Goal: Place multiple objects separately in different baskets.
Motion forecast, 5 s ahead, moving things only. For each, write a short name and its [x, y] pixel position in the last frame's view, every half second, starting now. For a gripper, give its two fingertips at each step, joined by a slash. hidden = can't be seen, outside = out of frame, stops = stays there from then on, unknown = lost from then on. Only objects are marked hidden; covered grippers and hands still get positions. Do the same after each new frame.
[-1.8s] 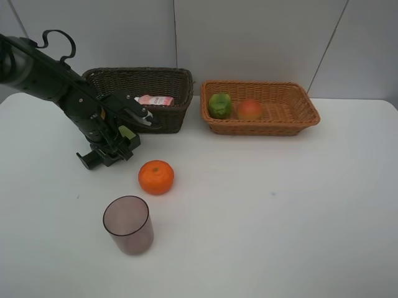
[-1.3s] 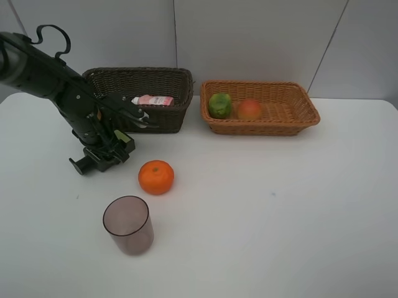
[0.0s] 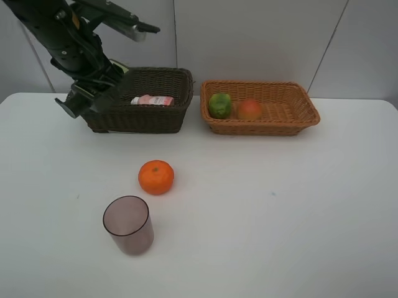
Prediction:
black pump bottle with green label: [98, 88] [130, 69] [133, 78] [135, 99] hidden hidden hidden hidden hidden hidden hidden
black gripper: [97, 88]/[107, 96] [124, 74]/[135, 82] [128, 84]/[139, 91] [126, 93]/[144, 101] [129, 98]/[155, 108] [134, 103]/[168, 115] [135, 121]/[173, 132] [134, 150]/[173, 156] [134, 166]/[175, 170] [135, 167]/[175, 172] [135, 171]/[174, 177]

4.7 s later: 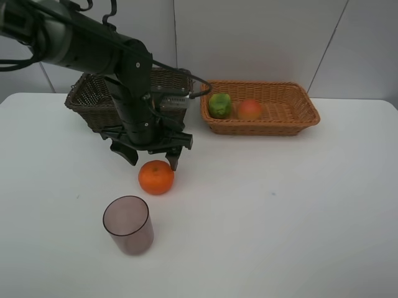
orange: [156, 177] [156, 177] [156, 177] [158, 177] [159, 176] [160, 176] [165, 164] [185, 98] [216, 31] [231, 49] [234, 73]
black gripper: [134, 166]/[174, 171] [135, 175]/[174, 182] [137, 183]/[175, 189] [139, 184]/[176, 190] [141, 186]/[178, 190] [143, 187]/[179, 190] [148, 175]/[185, 178] [167, 106]/[207, 110] [200, 42]/[240, 35] [223, 56]/[248, 56] [230, 80]/[249, 87]

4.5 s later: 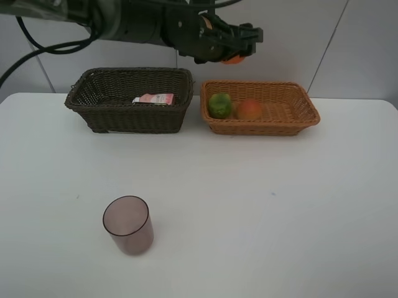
orange: [231, 50] [234, 74] [237, 96] [239, 113] stops
black gripper: [224, 57]/[248, 57] [230, 81]/[249, 89] [234, 100]/[250, 112] [232, 99]/[252, 109] [223, 93]/[241, 103] [182, 101]/[196, 116] [153, 125]/[159, 139] [138, 166]/[128, 173] [122, 207]/[98, 207] [123, 212]/[93, 213] [131, 216]/[100, 222]

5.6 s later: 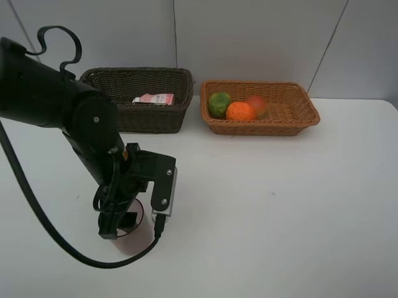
translucent purple cup: [126, 226] [127, 216] [133, 195] [149, 145] [106, 75] [93, 67] [96, 82] [99, 92] stops
black gripper: [129, 228]/[108, 238] [121, 226]/[111, 237] [130, 202]/[126, 212] [153, 144]/[163, 148] [96, 70]/[93, 78] [84, 63]/[77, 68] [87, 80]/[81, 84] [95, 90]/[77, 90] [79, 84]/[49, 83] [25, 72]/[5, 69] outside

